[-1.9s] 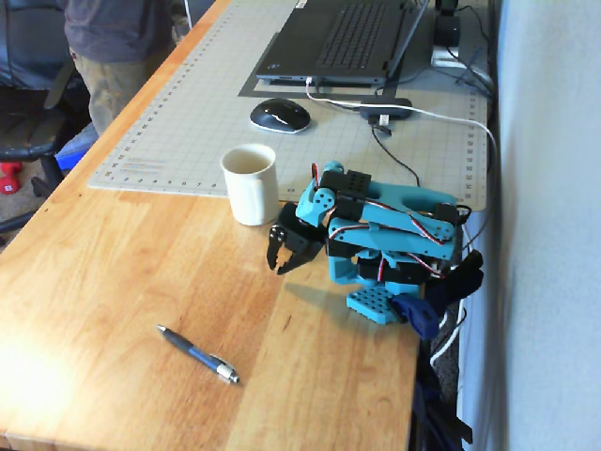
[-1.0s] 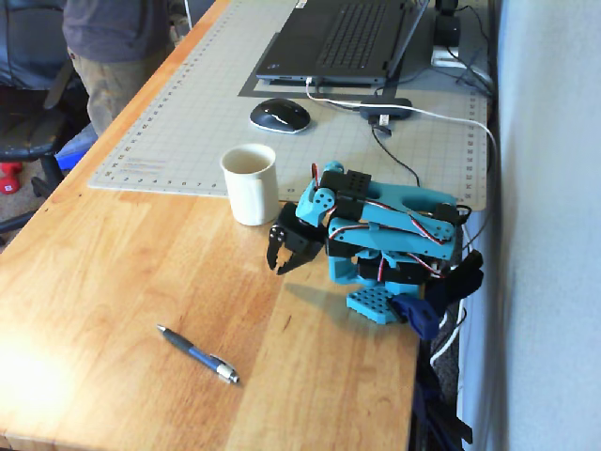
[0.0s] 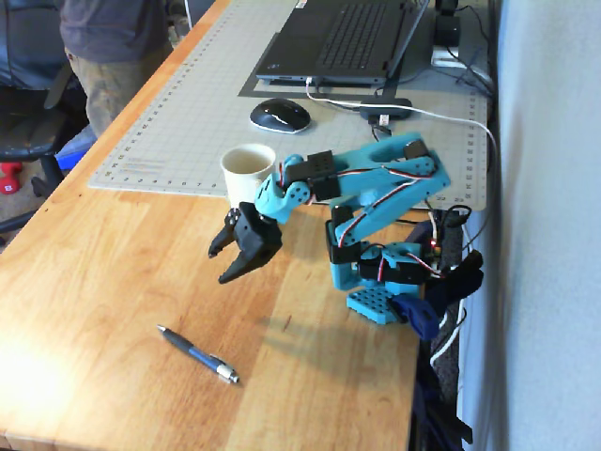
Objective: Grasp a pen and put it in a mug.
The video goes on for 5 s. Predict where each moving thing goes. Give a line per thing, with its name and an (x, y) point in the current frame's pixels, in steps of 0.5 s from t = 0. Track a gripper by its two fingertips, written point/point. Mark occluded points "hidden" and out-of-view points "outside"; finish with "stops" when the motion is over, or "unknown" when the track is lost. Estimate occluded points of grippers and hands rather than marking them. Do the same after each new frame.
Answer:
blue and black pen: (198, 354) (198, 354) (198, 354) (198, 354) (198, 354) (198, 354) (198, 354) (197, 352) (188, 316) (168, 231) (159, 156)
gripper: (220, 282)/(211, 260) (178, 287)/(184, 265) (181, 316)/(190, 297) (192, 336)/(200, 309) (185, 360)/(191, 330) (187, 363)/(193, 333) (190, 366)/(196, 340) (188, 358)/(190, 353) (163, 331)/(166, 327) (135, 237)/(136, 232) (148, 144)/(151, 139)

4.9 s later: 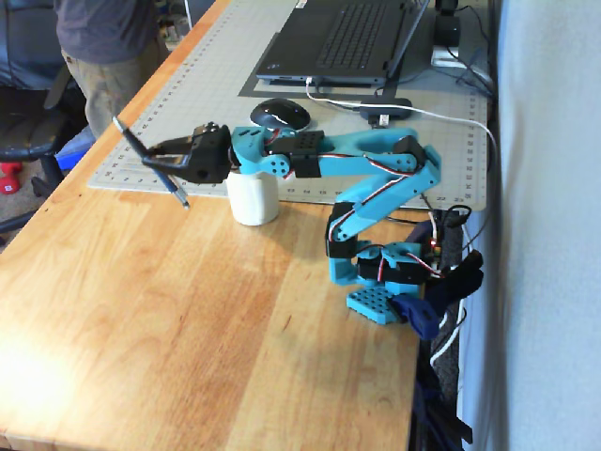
blue and black pen: (151, 163) (193, 130) (234, 97) (240, 114) hidden hidden hidden hidden (253, 165) stops
gripper: (142, 161)/(145, 155) (192, 78)/(197, 73) (235, 74)/(241, 71) (234, 109)/(239, 105) (234, 126)/(240, 122) (214, 117)/(231, 103) (179, 157)/(179, 143) (187, 208)/(187, 207) (233, 244)/(232, 243) (259, 271)/(258, 270) (274, 276)/(273, 275)

